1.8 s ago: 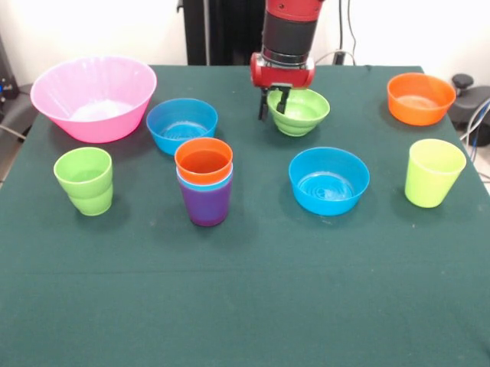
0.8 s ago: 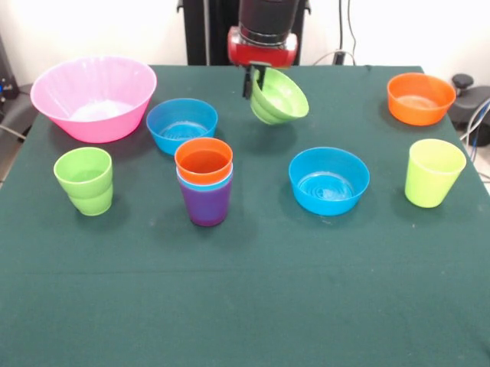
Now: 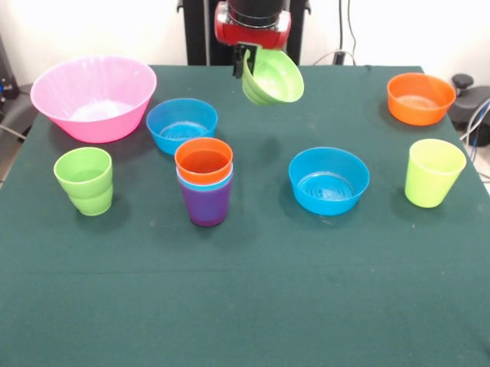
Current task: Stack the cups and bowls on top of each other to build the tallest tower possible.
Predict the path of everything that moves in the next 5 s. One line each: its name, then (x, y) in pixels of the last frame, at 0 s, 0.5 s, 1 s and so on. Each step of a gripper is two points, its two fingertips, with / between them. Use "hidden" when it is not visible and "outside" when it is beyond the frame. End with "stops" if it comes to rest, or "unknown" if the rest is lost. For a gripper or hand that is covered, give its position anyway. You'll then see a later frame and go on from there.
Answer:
green bowl: (272, 77) (263, 84) (235, 97) (237, 110) (254, 107) (260, 101) (258, 92) (260, 83) (238, 96) (211, 109) (185, 117)
gripper: (245, 77)/(245, 77) (233, 86)/(233, 86) (207, 100)/(207, 100) (211, 116)/(211, 116) (232, 115)/(232, 115) (235, 111)/(235, 111) (233, 103)/(233, 103) (236, 94)/(236, 94) (214, 107)/(214, 107) (182, 122)/(182, 122) (159, 125)/(159, 125)

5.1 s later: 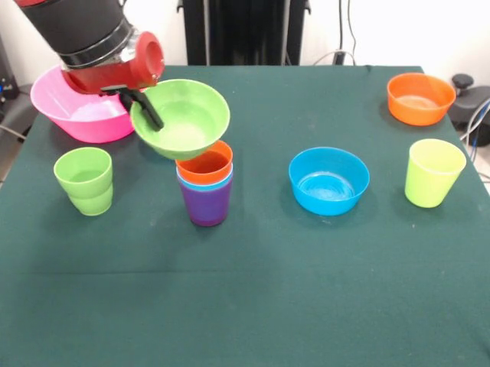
green bowl: (180, 119) (146, 133) (159, 130) (175, 126) (186, 124) (198, 131) (210, 134) (213, 137) (212, 140) stops
gripper: (153, 128)/(153, 128) (121, 141)/(121, 141) (132, 139)/(132, 139) (152, 133)/(152, 133) (160, 132)/(160, 132) (169, 142)/(169, 142) (185, 145)/(185, 145) (187, 145)/(187, 145) (185, 150)/(185, 150) stops

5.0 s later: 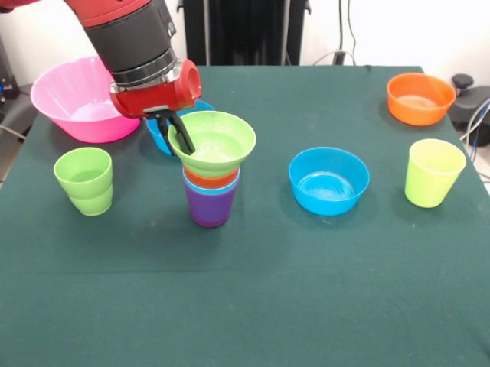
gripper: (185, 153)/(185, 153) (210, 154)/(183, 159) (212, 155)/(185, 159) (214, 156)/(186, 160) (219, 153)/(191, 158) (214, 146)/(183, 150) (207, 146)/(176, 150) (202, 146)/(172, 150) (193, 147)/(162, 150) (187, 144)/(156, 147) (178, 140)/(148, 142)

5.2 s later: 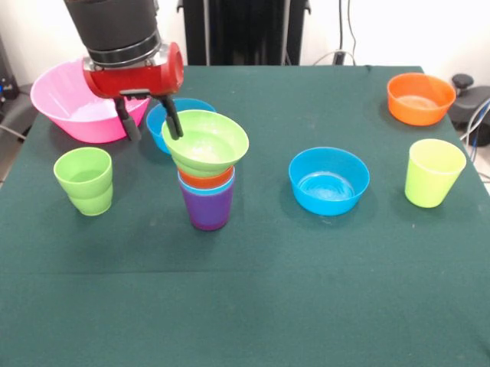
green ridged cup: (86, 181) (86, 181) (86, 181) (86, 181) (86, 181) (86, 181) (86, 181) (83, 181) (77, 182) (73, 182) (72, 182)
gripper: (173, 137)/(142, 138) (138, 125)/(107, 125) (84, 127)/(51, 126) (57, 139)/(24, 139) (53, 152)/(20, 152) (69, 160)/(38, 160) (96, 168)/(66, 170) (100, 176)/(70, 178) (95, 176)/(65, 178) (87, 174)/(57, 175) (87, 172)/(58, 173)

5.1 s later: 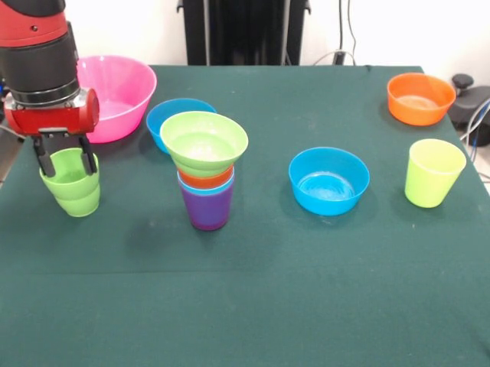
green ridged cup: (72, 182) (72, 182) (72, 182) (72, 182) (70, 182) (63, 179) (58, 173) (67, 169) (62, 164) (42, 154) (30, 138)
gripper: (88, 172)/(58, 173) (96, 174)/(65, 175) (104, 172)/(74, 174) (105, 170)/(75, 171) (97, 166)/(68, 167) (96, 164)/(67, 165) (84, 161)/(84, 161) (92, 156)/(92, 156) (89, 151)/(89, 151) (72, 143)/(72, 143) (58, 128)/(58, 128)

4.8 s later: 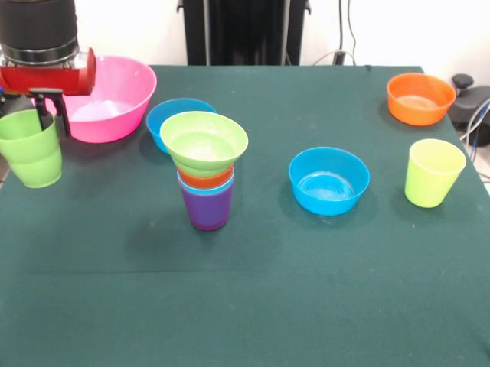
green ridged cup: (30, 148) (29, 122) (41, 85) (60, 42) (99, 7) (163, 0) (210, 17) (227, 29) (220, 41) (217, 47) (215, 60)
gripper: (61, 137)/(61, 137) (60, 112)/(60, 112) (78, 70)/(78, 70) (101, 20)/(101, 20) outside outside outside (265, 8)/(265, 8) (254, 25)/(254, 25) (249, 33)/(249, 33) (242, 49)/(242, 49)

